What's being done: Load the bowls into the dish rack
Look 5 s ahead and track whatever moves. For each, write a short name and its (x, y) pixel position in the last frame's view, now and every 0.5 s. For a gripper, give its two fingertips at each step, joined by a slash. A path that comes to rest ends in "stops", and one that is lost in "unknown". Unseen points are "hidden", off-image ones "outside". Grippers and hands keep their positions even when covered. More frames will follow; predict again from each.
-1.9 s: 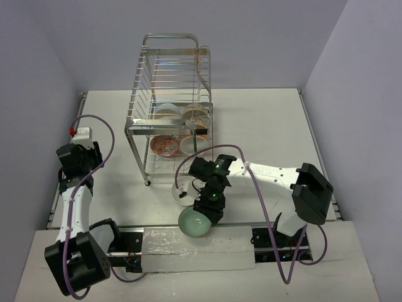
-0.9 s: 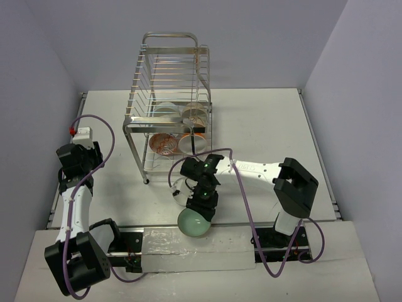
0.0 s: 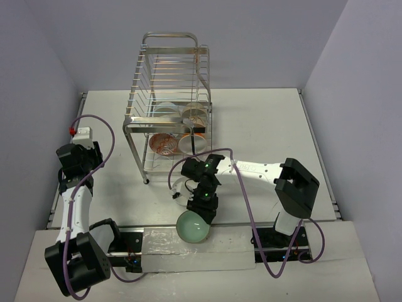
green floral bowl: (193, 226) (193, 226) (192, 225) (195, 227) (200, 229) (212, 220) (225, 203) (225, 193) (227, 198) stops
two-tier metal dish rack: (170, 108) (170, 108) (170, 107) (170, 106) (170, 106) (171, 104) (175, 99) (180, 92) stops
robot's right gripper: (207, 224)/(208, 217) (207, 223)/(208, 217) (204, 221)/(206, 215) (203, 219)/(204, 217) (205, 219)/(205, 219) (219, 206)/(219, 206) (234, 187)/(234, 187) (233, 180)/(233, 180) (236, 189)/(238, 187) (233, 189)/(238, 185) (234, 193)/(238, 189)

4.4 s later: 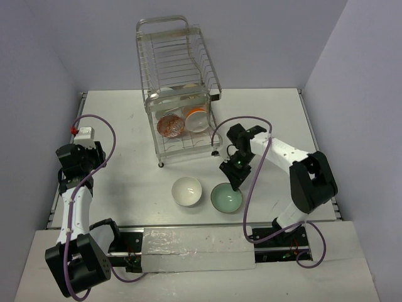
green floral bowl: (226, 198) (226, 198) (227, 197) (230, 196) (235, 180) (237, 171) (236, 167) (238, 166) (240, 166) (242, 161) (242, 159)
robot's left gripper: (95, 154)/(105, 153) (96, 154)/(105, 153) (96, 154)/(105, 153) (101, 155)/(110, 155) (121, 154)/(128, 158) (136, 151)/(145, 164) (150, 143)/(157, 156) (160, 142)/(164, 151) (163, 144)/(164, 148) (164, 146)/(164, 150) (162, 154)/(162, 159)
robot's right gripper: (234, 190)/(237, 186) (233, 192)/(238, 188) (234, 194)/(236, 193) (236, 192)/(237, 191) (245, 174)/(246, 173) (246, 166)/(247, 165) (245, 162)/(246, 162) (249, 162)/(250, 162) (250, 163)/(252, 163) (252, 159)/(253, 158) (253, 156)/(254, 156)

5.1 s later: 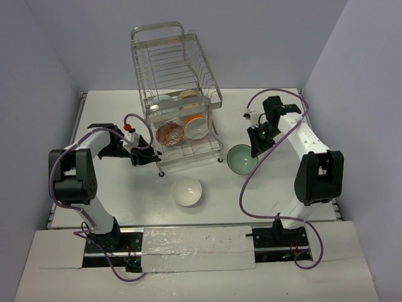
green floral bowl: (242, 159) (244, 138) (242, 124) (239, 111) (239, 102) (245, 84) (238, 63) (217, 56) (195, 57) (183, 58) (178, 52)
robot's right gripper: (253, 156)/(254, 156) (255, 134)/(256, 134) (254, 121)/(255, 120) (249, 101)/(250, 100) (252, 96)/(253, 95) (261, 83)/(263, 83) (258, 52)/(260, 51) (238, 45)/(239, 44) (209, 47)/(211, 46) (194, 48)/(195, 47) (188, 39)/(190, 38)

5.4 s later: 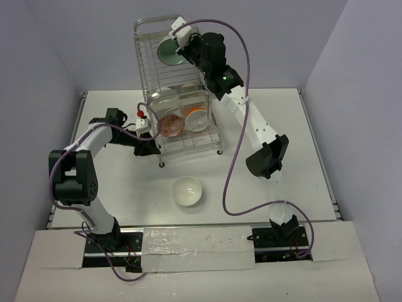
green floral bowl: (174, 50) (172, 53) (171, 58) (170, 68) (170, 70) (170, 70) (169, 68) (168, 60) (166, 52) stops
robot's left gripper: (161, 149)/(161, 153) (161, 149)/(161, 153) (161, 149)/(161, 153) (160, 149)/(161, 153) (160, 149)/(161, 153) (160, 149)/(161, 153) (160, 149)/(160, 153) (160, 149)/(160, 153) (157, 147)/(157, 151) (156, 147)/(157, 152) (152, 149)/(154, 159)
robot's right gripper: (185, 41)/(186, 39) (185, 50)/(186, 48) (183, 72)/(186, 67) (186, 79)/(192, 68) (185, 69)/(186, 68) (174, 75)/(175, 74) (168, 78)/(169, 77) (169, 72)/(169, 72) (172, 60)/(172, 60) (174, 66)/(175, 66) (180, 60)/(185, 54)

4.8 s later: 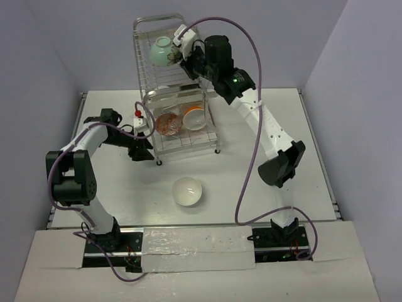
green floral bowl: (165, 52) (165, 52) (165, 52) (165, 52) (165, 52) (165, 52) (165, 53) (166, 55) (166, 58) stops
two-tier metal dish rack: (177, 90) (177, 90) (177, 90) (177, 90) (177, 90) (177, 90) (176, 91) (176, 94) (175, 96) stops
robot's left gripper: (153, 149)/(155, 158) (146, 142)/(150, 155) (124, 131)/(132, 143) (115, 135)/(129, 140) (116, 125)/(129, 126) (140, 127)/(143, 126) (156, 132)/(156, 132) (156, 135)/(156, 135) (156, 141)/(156, 141) (154, 144)/(155, 145) (131, 125)/(136, 126)
robot's right gripper: (178, 64)/(181, 60) (185, 58)/(192, 50) (253, 56)/(265, 51) (251, 111)/(251, 111) (227, 108)/(227, 108) (216, 113)/(216, 113) (208, 128)/(208, 128) (208, 140)/(208, 140) (209, 142)/(209, 142) (211, 145)/(211, 145) (226, 119)/(229, 118)

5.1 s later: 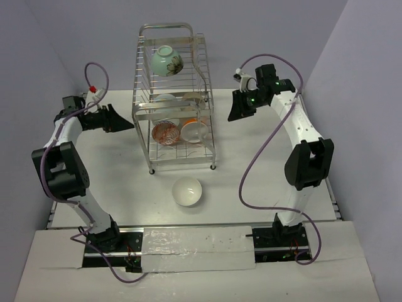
white bowl: (187, 191) (187, 191) (187, 191) (187, 191) (187, 191) (187, 191) (195, 195) (201, 200) (203, 202) (211, 203) (215, 205)
two-tier metal dish rack: (175, 99) (175, 99) (175, 99) (175, 99) (175, 99) (170, 96) stops
robot's left gripper: (129, 126)/(134, 125) (104, 146)/(117, 145) (108, 161)/(124, 165) (107, 159)/(124, 166) (108, 159)/(125, 167) (108, 160)/(125, 167) (109, 160)/(126, 168) (110, 160)/(126, 168) stops
robot's right gripper: (227, 120)/(230, 119) (242, 133)/(247, 131) (231, 179)/(235, 172) (222, 192)/(226, 183) (206, 186)/(210, 177) (198, 187)/(201, 178) (201, 189)/(203, 183) (202, 190)/(203, 189) (203, 192)/(203, 192) (213, 187)/(213, 187) (223, 193)/(223, 192)

